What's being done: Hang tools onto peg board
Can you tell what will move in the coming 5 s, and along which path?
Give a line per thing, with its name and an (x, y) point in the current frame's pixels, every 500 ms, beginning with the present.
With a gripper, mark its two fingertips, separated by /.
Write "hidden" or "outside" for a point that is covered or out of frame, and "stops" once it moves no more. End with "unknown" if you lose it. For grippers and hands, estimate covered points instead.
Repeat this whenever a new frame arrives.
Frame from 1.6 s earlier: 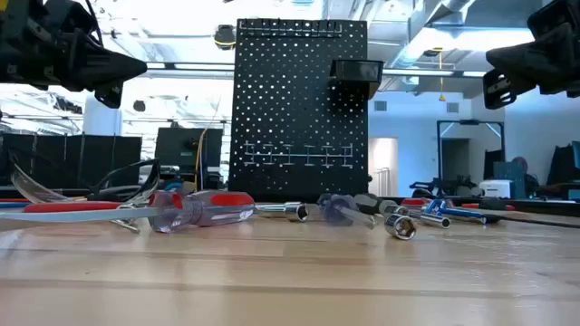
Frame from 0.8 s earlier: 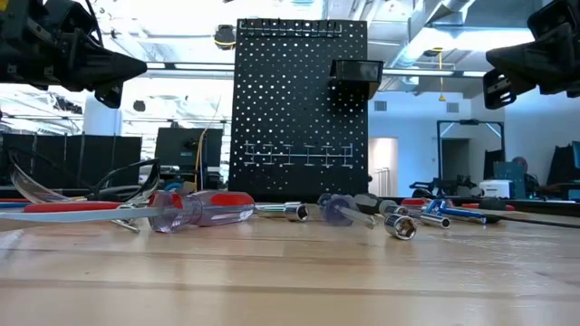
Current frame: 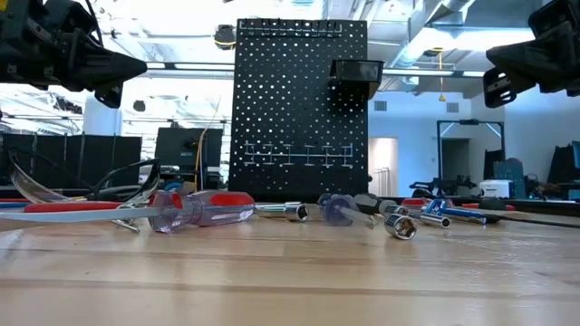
blue and black screwdriver: (172, 192) (172, 192) (172, 192) (172, 192) (172, 192) (172, 192) (186, 192) (222, 187) (273, 136) (315, 27) (295, 18)
large clear and red flathead screwdriver: (109, 214) (109, 214) (109, 214) (109, 214) (109, 214) (109, 214) (151, 213) (256, 211) (349, 214) stops
clear and red screwdriver: (177, 210) (177, 210) (177, 210) (177, 210) (177, 210) (177, 210) (197, 209) (250, 208) (317, 209) stops
safety glasses: (84, 181) (84, 181) (84, 181) (84, 181) (84, 181) (83, 181) (72, 181) (53, 179) stops
chrome socket tool: (279, 210) (279, 210) (279, 210) (279, 210) (279, 210) (279, 210) (284, 210) (291, 209) (256, 207) stops
robot's left gripper: (144, 77)/(144, 77) (144, 77)/(144, 77) (144, 77)/(144, 77) (144, 77)/(144, 77) (144, 77)/(144, 77) (144, 78)/(144, 78) (143, 84)/(143, 84) (140, 86)/(140, 86) (130, 83)/(130, 83) (134, 78)/(134, 78) (171, 69)/(161, 54)
robot's right gripper: (489, 54)/(488, 55) outside (418, 21)/(417, 24) (338, 35)/(340, 58) (209, 50)/(224, 80) (166, 130)/(188, 150) (143, 191)/(178, 202) (157, 212)/(176, 214) (208, 132)/(224, 132) outside outside

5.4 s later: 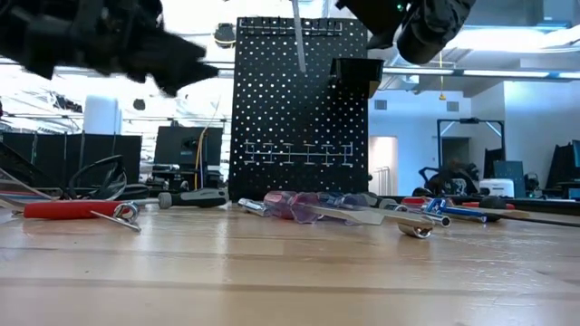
blue and black screwdriver: (295, 7) (292, 5) (284, 5) (284, 5) (281, 7) (241, 19) (194, 24) (204, 37) (214, 46) (223, 48) (233, 50)
robot's left gripper: (223, 64)/(211, 48) (290, 32)/(285, 17) (290, 10)/outside (289, 5)/outside (285, 17)/(285, 16) (232, 44)/(232, 44) (184, 64)/(184, 64) (182, 72)/(182, 72) (214, 132)/(205, 128) (227, 116)/(225, 118) (218, 96)/(222, 101)
robot's right gripper: outside outside outside outside outside outside outside outside outside/(238, 5) (244, 0)/(255, 17) outside/(262, 2)

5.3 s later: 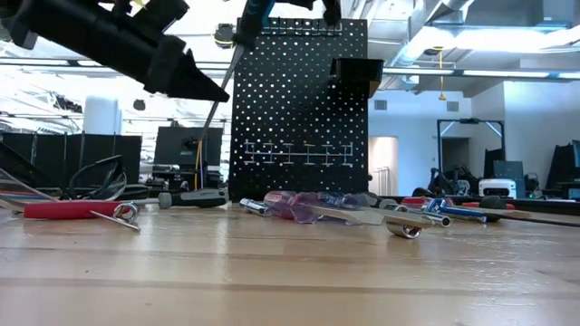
blue and black screwdriver: (238, 52) (240, 54) (242, 57) (208, 18) (200, 14) (197, 13) (206, 16) (217, 31) (228, 49) stops
robot's left gripper: (223, 95)/(228, 98) (226, 100)/(228, 101) (232, 103)/(232, 103) (206, 62)/(205, 62) (200, 50)/(199, 49) (201, 50)/(200, 49) (206, 69)/(205, 68) (215, 77)/(212, 74) (223, 115)/(220, 112) (220, 116)/(219, 116) (219, 105)/(215, 104)
robot's right gripper: outside outside outside/(262, 1) outside outside outside outside outside outside outside outside

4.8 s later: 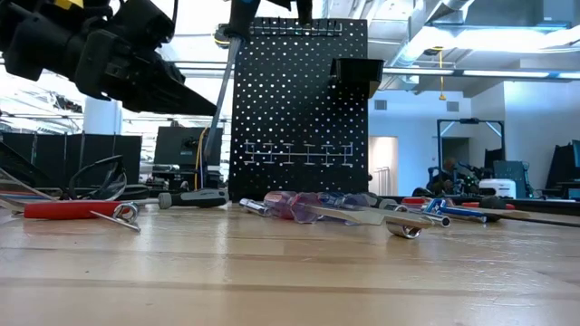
blue and black screwdriver: (233, 51) (229, 48) (229, 47) (234, 39) (242, 24) (251, 9) (252, 10) (251, 17) (250, 24) stops
robot's left gripper: (217, 111)/(216, 111) (223, 105)/(216, 102) (220, 105)/(220, 105) (223, 86)/(223, 86) (239, 33)/(239, 33) (253, 10)/(253, 10) (252, 23)/(252, 23) (249, 41)/(249, 41) (252, 60)/(255, 59) (221, 53)/(226, 50) (175, 83)/(176, 82)
robot's right gripper: outside outside outside outside outside outside outside outside outside outside outside/(259, 9)

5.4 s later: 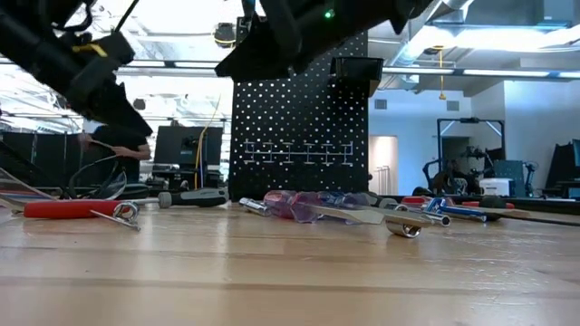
gray and black screwdriver: (176, 199) (176, 199) (176, 199) (176, 199) (176, 199) (176, 199) (174, 199) (179, 153) (179, 86) (175, 32) (175, 11)
robot's left gripper: (151, 132)/(151, 132) (157, 128)/(157, 128) (154, 140)/(155, 138) (153, 146)/(152, 144) (151, 157)/(150, 161) (175, 158)/(175, 160) (175, 205)/(176, 209) (190, 176)/(191, 176) (196, 68)/(196, 64) (190, 11)/(188, 5) outside
robot's right gripper: (219, 70)/(234, 77) (205, 52)/(215, 66) (197, 58)/(201, 75) (202, 101)/(204, 106) (221, 122)/(223, 130) (256, 99)/(257, 110) (255, 93)/(256, 104) (259, 101)/(258, 109) (231, 78)/(234, 87) (177, 62)/(186, 79) (157, 52)/(163, 63)

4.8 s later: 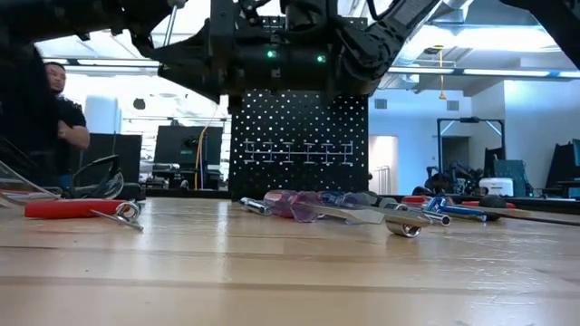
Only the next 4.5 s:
gray and black screwdriver: (173, 13) (178, 9) (174, 16) (208, 11) (242, 7) (269, 4) (266, 9) (263, 12) (265, 16) (263, 20)
robot's left gripper: outside outside (193, 1)/outside (164, 29)/(164, 18) (168, 28)/(168, 19) (171, 30)/(171, 21) stops
robot's right gripper: (155, 52)/(165, 70) (157, 53)/(159, 56) (162, 70)/(163, 71) (207, 54)/(208, 55) (256, 13)/(257, 14) (258, 33)/(259, 34) (262, 39)/(263, 40) (256, 54)/(257, 55) (259, 55)/(261, 57) (257, 64)/(264, 69)

